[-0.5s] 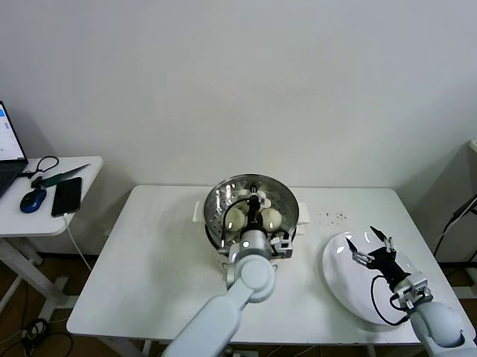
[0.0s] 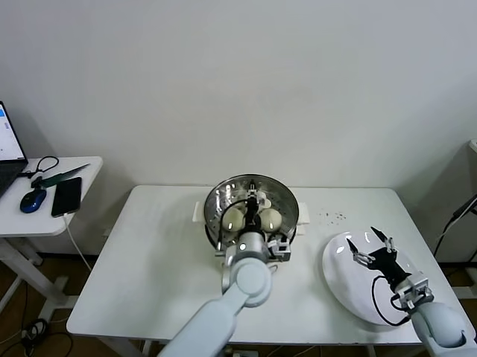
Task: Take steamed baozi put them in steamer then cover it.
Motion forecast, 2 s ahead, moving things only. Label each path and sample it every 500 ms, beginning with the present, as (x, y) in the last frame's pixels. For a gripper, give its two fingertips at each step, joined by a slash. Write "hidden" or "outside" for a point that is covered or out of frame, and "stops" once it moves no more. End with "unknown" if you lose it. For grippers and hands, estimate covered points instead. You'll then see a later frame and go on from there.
robot's left gripper: (253, 181)/(253, 189) (246, 177)/(249, 198) (209, 182)/(223, 204) (170, 195)/(198, 211) (130, 226)/(164, 230)

